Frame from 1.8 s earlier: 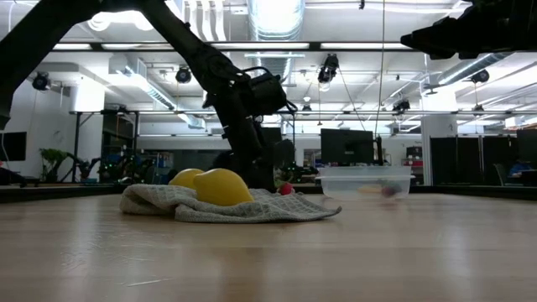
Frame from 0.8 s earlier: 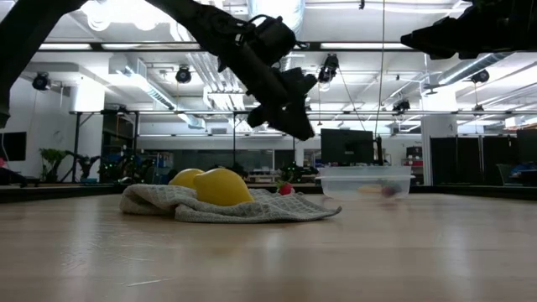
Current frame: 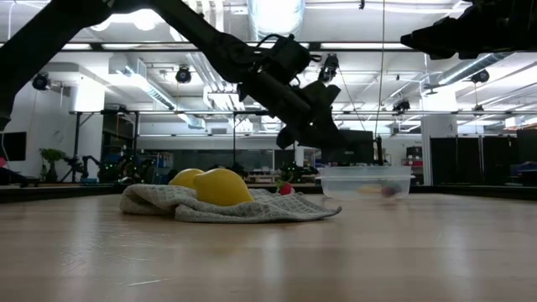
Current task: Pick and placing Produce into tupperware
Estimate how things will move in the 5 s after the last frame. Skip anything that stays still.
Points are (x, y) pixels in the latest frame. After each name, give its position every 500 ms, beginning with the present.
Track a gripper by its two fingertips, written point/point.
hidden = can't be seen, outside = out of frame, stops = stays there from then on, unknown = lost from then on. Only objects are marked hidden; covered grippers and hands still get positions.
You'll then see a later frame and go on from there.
dark round fruit: (339, 142) (343, 142) (345, 164) (346, 185) (342, 190) stops
robot's left gripper: (342, 147)/(346, 144) (343, 145)/(349, 142) (346, 142)/(352, 138) (345, 142)/(354, 137) (343, 135)/(354, 128) (299, 93)/(308, 85) (234, 115)/(228, 118) (192, 161)/(178, 167) (196, 183)/(180, 192) (199, 191)/(183, 201) (202, 188)/(185, 199)

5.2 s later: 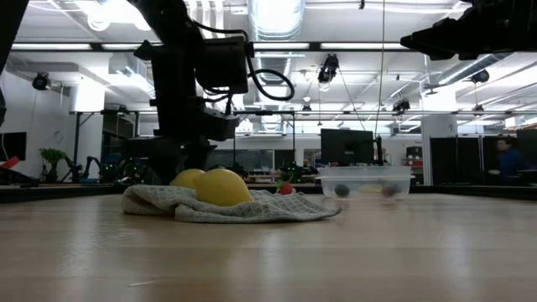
small pink fruit: hidden hidden hidden hidden (234, 158) (217, 138) (214, 134) (219, 152) (218, 163) (219, 166) (223, 163)
yellow lemon: (191, 184) (191, 184) (192, 184) (202, 183) (211, 183) (179, 184) (74, 194) (28, 198) (12, 198) (25, 198) (78, 199)
grey checked towel: (229, 204) (229, 204) (229, 204) (232, 201) (236, 198) (231, 189) (229, 187) (230, 194) (230, 198) stops
robot's left gripper: (200, 190)/(184, 199) (199, 199)/(194, 202) (206, 188)/(202, 190) (209, 169)/(206, 171) (239, 157)/(237, 159) (212, 146)/(209, 148) (217, 127)/(215, 128) (219, 149)/(217, 151) (219, 170)/(216, 172) (222, 168)/(215, 173) (228, 162)/(221, 167)

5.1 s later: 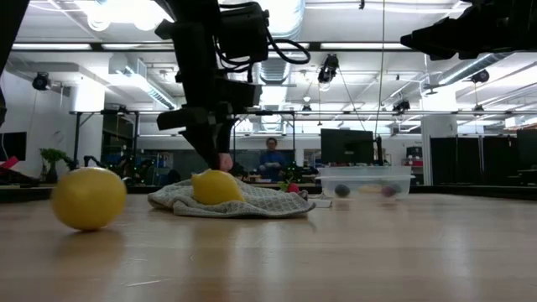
small pink fruit: (224, 162) (224, 160) (223, 160) (222, 162) (220, 168) (221, 168) (221, 168) (222, 168) (255, 157) (296, 144) (330, 155)
yellow lemon: (89, 199) (165, 197) (218, 195) (216, 195) (193, 197) (175, 197) (170, 196) (168, 196) (155, 195) (140, 195) (137, 194)
robot's left gripper: (227, 162)/(220, 167) (227, 160)/(220, 164) (227, 161)/(219, 165) (226, 162)/(219, 166) (228, 160)/(215, 169) (230, 159)/(217, 169) (228, 162)/(220, 168) (224, 164)/(222, 166) (239, 150)/(237, 151) (297, 131)/(297, 132) (339, 147)/(339, 149)

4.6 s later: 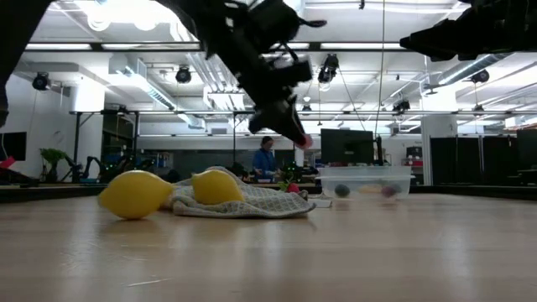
small pink fruit: (304, 142) (337, 158) (343, 161) (342, 160) (348, 186) (353, 191) stops
yellow lemon: (137, 195) (137, 194) (140, 194) (144, 194) (138, 195) (142, 195) (147, 195) (148, 195) (149, 195) (146, 195) (143, 194)
robot's left gripper: (305, 136)/(304, 138) (342, 152)/(342, 154) (342, 157)/(342, 159) (342, 155)/(342, 159) (347, 153)/(346, 161) (316, 151)/(317, 160) (279, 165)/(282, 173) (279, 174)/(283, 181) (281, 179)/(284, 186) (281, 179)/(284, 186) (283, 184)/(283, 184)

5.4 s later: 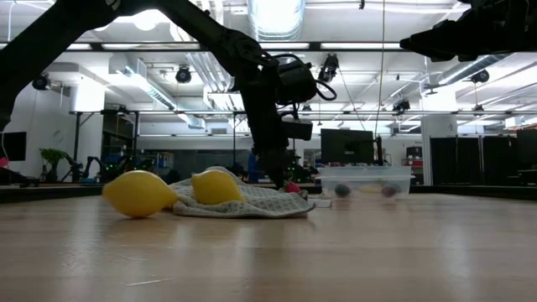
red strawberry: (291, 189) (285, 186) (309, 164) (333, 141) (344, 149) (348, 159) (348, 167) (349, 186) stops
robot's left gripper: (282, 184)/(282, 184) (277, 179)/(277, 179) (296, 145)/(296, 145) (322, 134)/(322, 134) (334, 146)/(334, 146) (336, 160)/(336, 160) (337, 159)/(337, 159) (337, 155)/(337, 161) (335, 118)/(337, 124) (296, 89)/(298, 92) (247, 97)/(244, 99)

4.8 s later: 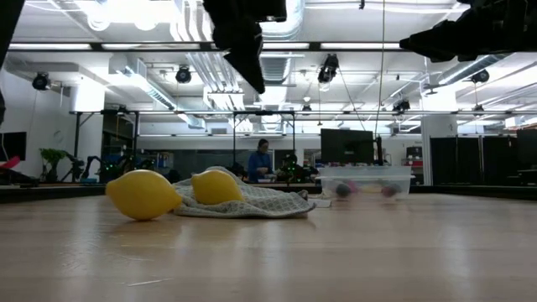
yellow lemon: (143, 195) (143, 195) (139, 195) (143, 195) (143, 195) (141, 194) (142, 194) (138, 180) (150, 155) (242, 132) (292, 124)
robot's left gripper: (265, 88)/(264, 90) (202, 109)/(204, 99) (146, 142)/(162, 134) (148, 184)/(159, 185) (137, 202)/(145, 205) (124, 215)/(130, 221) (124, 216)/(129, 220) (117, 210)/(111, 215) (137, 168)/(129, 169) (244, 144)/(242, 146) (311, 121)/(310, 124)
robot's right gripper: (408, 43)/(399, 46) (408, 41)/(399, 45) (403, 52)/(394, 57) stops

